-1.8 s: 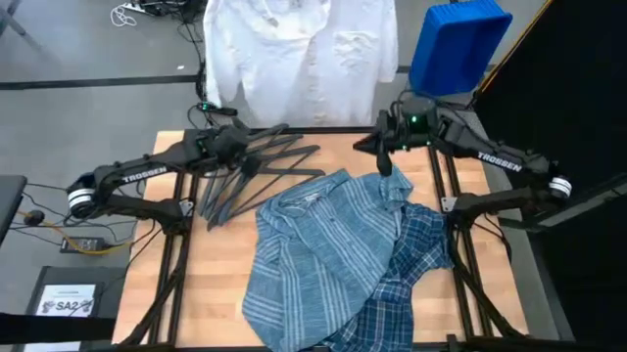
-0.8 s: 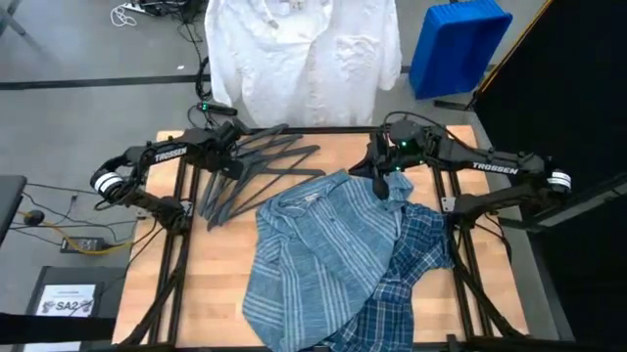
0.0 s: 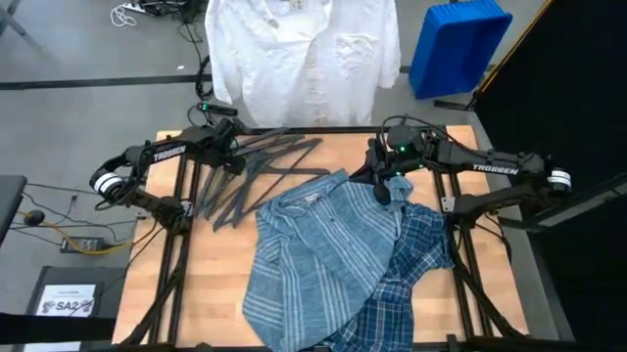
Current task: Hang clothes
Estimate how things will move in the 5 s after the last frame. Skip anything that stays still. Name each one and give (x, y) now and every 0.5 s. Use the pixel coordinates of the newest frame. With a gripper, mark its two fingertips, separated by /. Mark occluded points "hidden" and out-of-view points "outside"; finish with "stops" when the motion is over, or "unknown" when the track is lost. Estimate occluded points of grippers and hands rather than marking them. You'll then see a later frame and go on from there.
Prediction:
gray clothes hanger: (236, 163) (236, 163) (235, 162) (237, 161) (247, 146) (267, 139) (267, 150) (268, 153) stops
left gripper: (228, 162)/(222, 153) (227, 160)/(223, 154) (226, 159)/(223, 155) (228, 159)/(225, 155) (234, 144)/(230, 141) (246, 138)/(243, 137) (249, 144)/(245, 143) (251, 146)/(247, 144) (253, 146)/(249, 145) stops
right gripper: (349, 177)/(350, 181) (350, 183)/(351, 187) (349, 183)/(350, 187) (349, 188)/(350, 192) (356, 163)/(357, 167) (368, 141)/(369, 145) (355, 151)/(358, 155) (342, 168)/(347, 173) (338, 173)/(347, 179) (338, 175)/(348, 182) (340, 178)/(345, 183)

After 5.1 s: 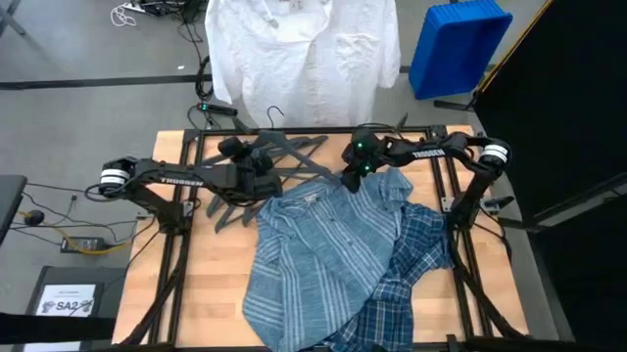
gray clothes hanger: (272, 155) (273, 155) (274, 155) (276, 155) (277, 156) (284, 156) (295, 154) (306, 153) (299, 161) (296, 165) (298, 166)
left gripper: (256, 147)/(252, 145) (257, 146)/(254, 144) (259, 145)/(255, 143) (261, 145)/(257, 143) (261, 145)/(257, 143) (268, 146)/(264, 144) (280, 146)/(276, 144) (292, 147)/(288, 144) (296, 151)/(292, 148) stops
right gripper: (340, 179)/(344, 183) (348, 178)/(351, 181) (355, 176)/(358, 180) (361, 177)/(363, 181) (359, 188)/(361, 192) (353, 188)/(354, 192) (344, 181)/(345, 186) (336, 174)/(336, 179) (335, 177)/(336, 187) (346, 172)/(348, 193) (377, 153)/(377, 178)

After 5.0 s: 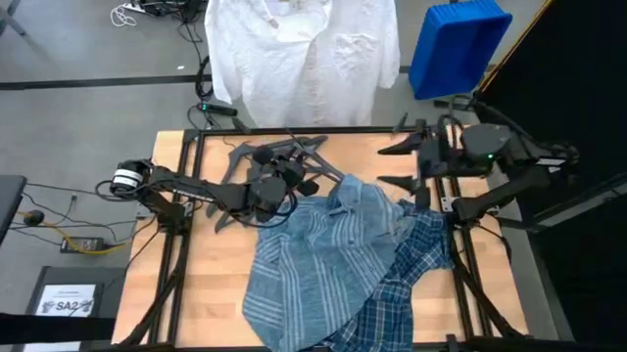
gray clothes hanger: (298, 166) (300, 167) (301, 167) (307, 165) (316, 163) (320, 161) (323, 152) (326, 143) (328, 135) (327, 129) (327, 129)
light blue striped shirt: (320, 255) (319, 256) (319, 256) (320, 254) (321, 251) (322, 248) (323, 245) (323, 242) stops
left gripper: (297, 155)/(292, 153) (298, 156)/(293, 154) (298, 156)/(293, 154) (301, 157)/(296, 154) (306, 158)/(301, 155) (309, 156)/(303, 153) (312, 162)/(302, 153) (315, 167)/(301, 153) (318, 171)/(303, 155) (322, 174)/(309, 159) (319, 174)/(310, 161)
right gripper: (377, 153)/(377, 178) (368, 176)/(369, 191) (348, 184)/(347, 198) (343, 180)/(343, 187) (341, 173)/(341, 178) (343, 165)/(344, 170) (346, 157)/(347, 162) (350, 149)/(351, 154) (352, 143)/(353, 147) stops

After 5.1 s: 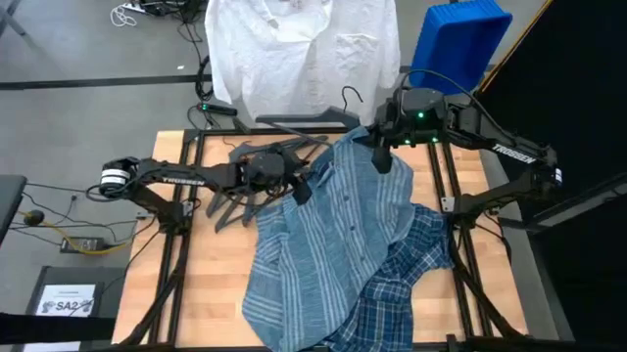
gray clothes hanger: (327, 129) (327, 129) (327, 129) (326, 128) (325, 128) (324, 126) (326, 126) (334, 129) (340, 140) (354, 150) (383, 159)
light blue striped shirt: (322, 238) (322, 238) (322, 238) (322, 238) (321, 238) (321, 237) (322, 237) (324, 237) (326, 237) (329, 239) (335, 243)
left gripper: (318, 174)/(311, 161) (317, 173)/(311, 162) (318, 174)/(311, 164) (319, 174)/(312, 166) (319, 175)/(312, 167) (319, 178)/(315, 173) (317, 178)/(315, 174) (313, 172)/(310, 168) (291, 164)/(290, 160) (270, 163)/(269, 158) (253, 158)/(252, 154)
right gripper: (353, 138)/(354, 142) (353, 138)/(354, 142) (352, 137)/(353, 141) (352, 137)/(353, 140) (352, 136)/(353, 140) (350, 135)/(351, 139) (353, 136)/(354, 140) (360, 138)/(361, 142) (367, 148)/(368, 152) (375, 155)/(376, 159) (395, 158)/(397, 162)

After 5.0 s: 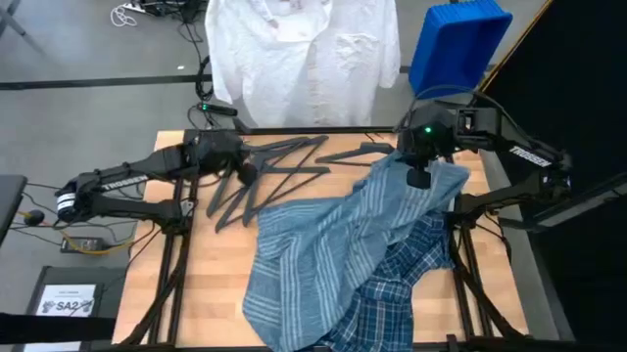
gray clothes hanger: (383, 159) (363, 143) (348, 135) (340, 137) (339, 140) (343, 143) (347, 146) (349, 147) (346, 147) (342, 153) (336, 162)
light blue striped shirt: (335, 243) (331, 240) (330, 238) (329, 238) (328, 239) (327, 239) (326, 239) (325, 239) (324, 239) (323, 242) (322, 246)
left gripper: (253, 158)/(252, 154) (280, 167)/(278, 160) (300, 176)/(298, 167) (319, 184)/(316, 171) (320, 185)/(318, 173) (311, 183)/(309, 174) (301, 180)/(300, 175) (297, 179)/(296, 174) (294, 178)/(293, 173) (293, 185)/(292, 180) (292, 196)/(291, 191)
right gripper: (395, 158)/(397, 162) (381, 146)/(382, 150) (371, 140)/(372, 144) (365, 142)/(366, 146) (365, 145)/(366, 149) (369, 149)/(370, 153) (373, 153)/(374, 157) (376, 155)/(377, 159) (375, 157)/(376, 161) (368, 161)/(369, 165) (359, 167)/(360, 171)

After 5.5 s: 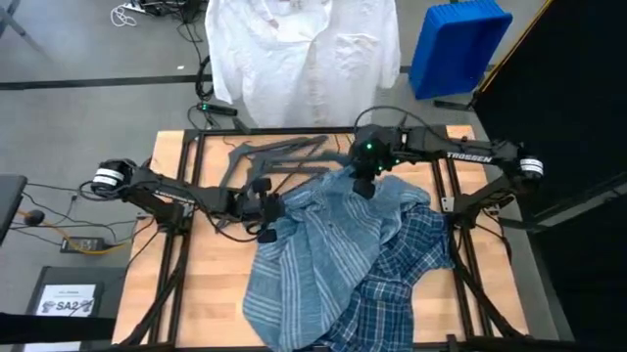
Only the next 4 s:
gray clothes hanger: (331, 171) (331, 181) (330, 190) (330, 199) (321, 207) (314, 212) (313, 211) (316, 206) (320, 198)
right gripper: (349, 173)/(350, 177) (342, 181)/(343, 185) (334, 189)/(336, 194) (327, 198)/(329, 202) (321, 214)/(323, 218) (315, 227)/(317, 231) (315, 226)/(317, 230) (321, 219)/(324, 224) (330, 211)/(332, 216)

